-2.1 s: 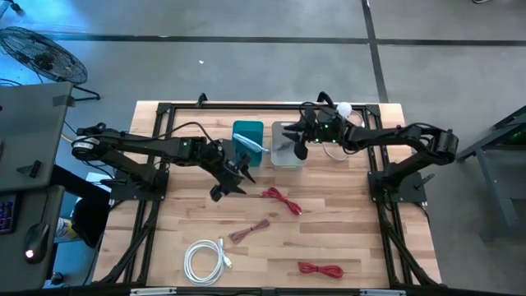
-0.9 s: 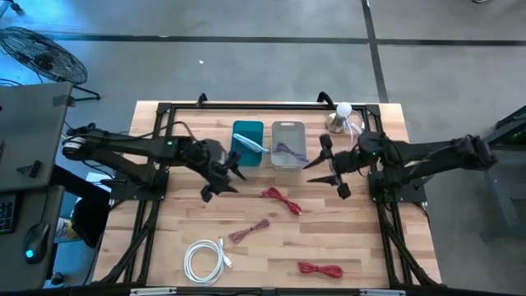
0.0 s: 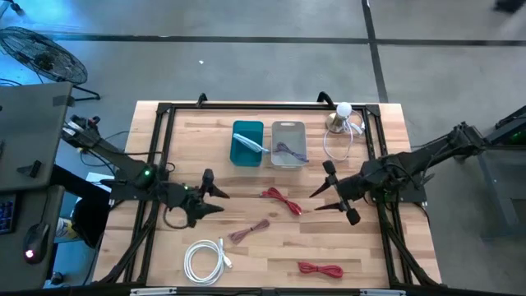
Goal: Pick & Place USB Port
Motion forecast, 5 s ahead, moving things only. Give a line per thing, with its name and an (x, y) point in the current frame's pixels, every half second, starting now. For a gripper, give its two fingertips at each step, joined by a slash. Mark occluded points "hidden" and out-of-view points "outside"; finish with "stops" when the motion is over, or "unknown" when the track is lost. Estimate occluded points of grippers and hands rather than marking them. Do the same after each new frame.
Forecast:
robot's left gripper: (230, 197)/(225, 209) (232, 190)/(231, 202) (232, 188)/(231, 201) (232, 187)/(231, 199) (234, 189)/(233, 201) (234, 188)/(233, 201) (234, 188)/(233, 201) (234, 188)/(233, 201) (234, 188)/(233, 201) (234, 190)/(233, 203) (234, 193)/(233, 205)
robot's right gripper: (315, 209)/(310, 198) (319, 210)/(316, 199) (326, 231)/(323, 221) (331, 254)/(327, 245) (331, 265)/(328, 255) (328, 269)/(325, 259) (326, 272)/(323, 262) (326, 275)/(324, 265) (327, 281)/(324, 271) (324, 273)/(324, 272) (316, 266)/(316, 266)

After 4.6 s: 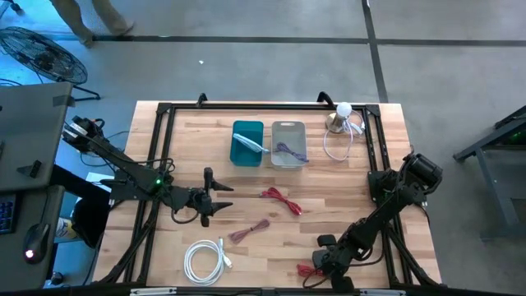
dark red bundled cable: (319, 271) (311, 266) (302, 233) (292, 193) (289, 171) (288, 153) (286, 144) (283, 149) (279, 149) stops
robot's left gripper: (234, 191)/(233, 203) (234, 193)/(233, 205) (234, 193)/(232, 206) (234, 194)/(232, 206) (234, 195)/(232, 207) (234, 194)/(232, 207) (234, 192)/(233, 204) (234, 192)/(232, 204) (234, 192)/(232, 204) (235, 200)/(232, 213) (240, 205)/(237, 218)
robot's right gripper: (323, 272)/(323, 272) (315, 266)/(315, 266) (308, 253)/(308, 253) (294, 195)/(294, 195) (289, 158)/(289, 158) (294, 143)/(294, 143) (289, 144)/(289, 144) (287, 149)/(288, 145) (286, 158)/(284, 150) (301, 183)/(297, 173) (301, 197)/(298, 187)

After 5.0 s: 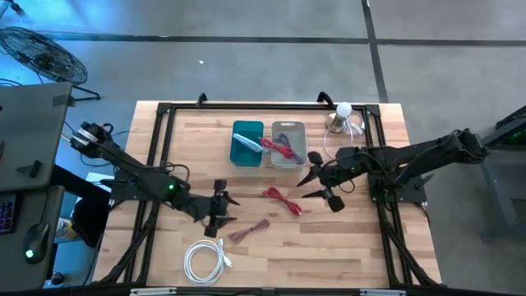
pink bundled cable: (249, 231) (249, 231) (249, 231) (249, 231) (249, 231) (250, 231) (251, 231) (251, 227) (251, 208) (255, 196) (267, 193)
robot's left gripper: (240, 205)/(237, 218) (244, 208)/(242, 220) (241, 214)/(240, 225) (245, 221)/(244, 232) (246, 219)/(245, 230) (249, 226)/(249, 237) (249, 228)/(249, 232) (253, 226)/(253, 227) (250, 205)/(250, 205) (250, 189)/(250, 189) (264, 190)/(264, 190)
robot's right gripper: (301, 197)/(298, 187) (304, 200)/(300, 190) (304, 201)/(300, 191) (305, 200)/(300, 191) (304, 202)/(300, 193) (304, 203)/(300, 194) (304, 204)/(300, 195) (304, 204)/(300, 195) (306, 207)/(301, 198) stops

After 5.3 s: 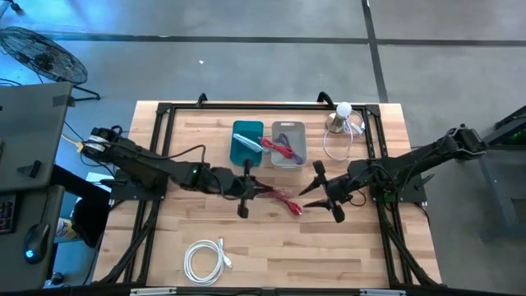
pink bundled cable: (275, 192) (279, 192) (283, 194) (283, 196) (282, 197) (284, 196) (294, 174) (297, 148) (296, 132) stops
robot's left gripper: (272, 189)/(272, 189) (277, 190)/(277, 190) (280, 192)/(280, 192) (281, 193)/(281, 193) (280, 194)/(280, 194) (279, 193)/(278, 198) (269, 188)/(266, 197) stops
robot's right gripper: (303, 206)/(299, 196) (300, 203)/(297, 193) (290, 203)/(287, 193) (285, 207)/(282, 197) (279, 201)/(278, 200) (279, 199)/(279, 198) (288, 176)/(288, 175) (289, 142)/(289, 141) (289, 132)/(289, 131) (288, 129)/(288, 128) (288, 131)/(289, 125)

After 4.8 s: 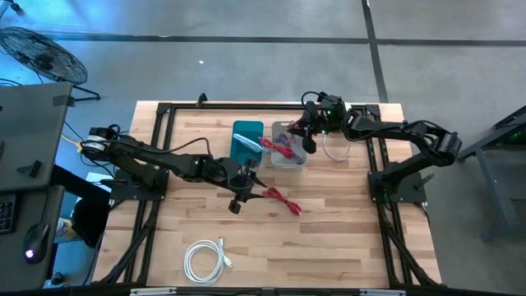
robot's left gripper: (267, 188)/(264, 196) (267, 188)/(264, 197) (265, 192)/(262, 201) (265, 194)/(261, 203) (264, 201)/(259, 209) (245, 204)/(239, 212) (236, 201)/(231, 209) stops
robot's right gripper: (288, 131)/(288, 128) (287, 133)/(289, 123) (292, 156)/(288, 145) (299, 193)/(294, 181) (298, 199)/(295, 187) (287, 203)/(285, 192) (286, 199)/(285, 187) (285, 205)/(285, 194) (285, 201)/(287, 192) (286, 202)/(287, 197) (285, 199)/(285, 199)

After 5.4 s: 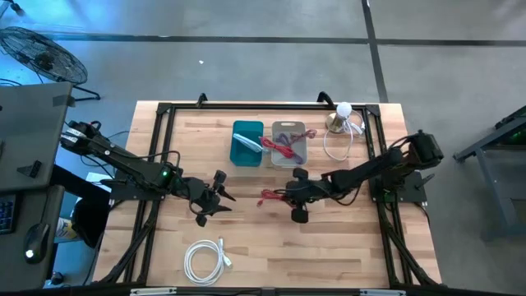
red bundled cable: (279, 198) (283, 181) (286, 151) (286, 143) (285, 138) (285, 141) (286, 145) stops
robot's left gripper: (236, 201)/(232, 209) (239, 200)/(235, 208) (240, 197)/(236, 206) (240, 196)/(237, 204) (239, 196)/(236, 204) (240, 199)/(236, 206) (240, 201)/(236, 209) (229, 197)/(225, 205) (204, 221)/(198, 228) (205, 231)/(200, 239) (207, 240)/(202, 247)
robot's right gripper: (282, 198)/(282, 198) (289, 183)/(289, 183) (293, 153)/(293, 153) (294, 138)/(294, 138) (288, 140)/(288, 140) (289, 139)/(289, 137) (286, 145)/(288, 139) (285, 172)/(284, 164) (295, 200)/(293, 191) (296, 205)/(294, 195) (298, 208)/(295, 199)

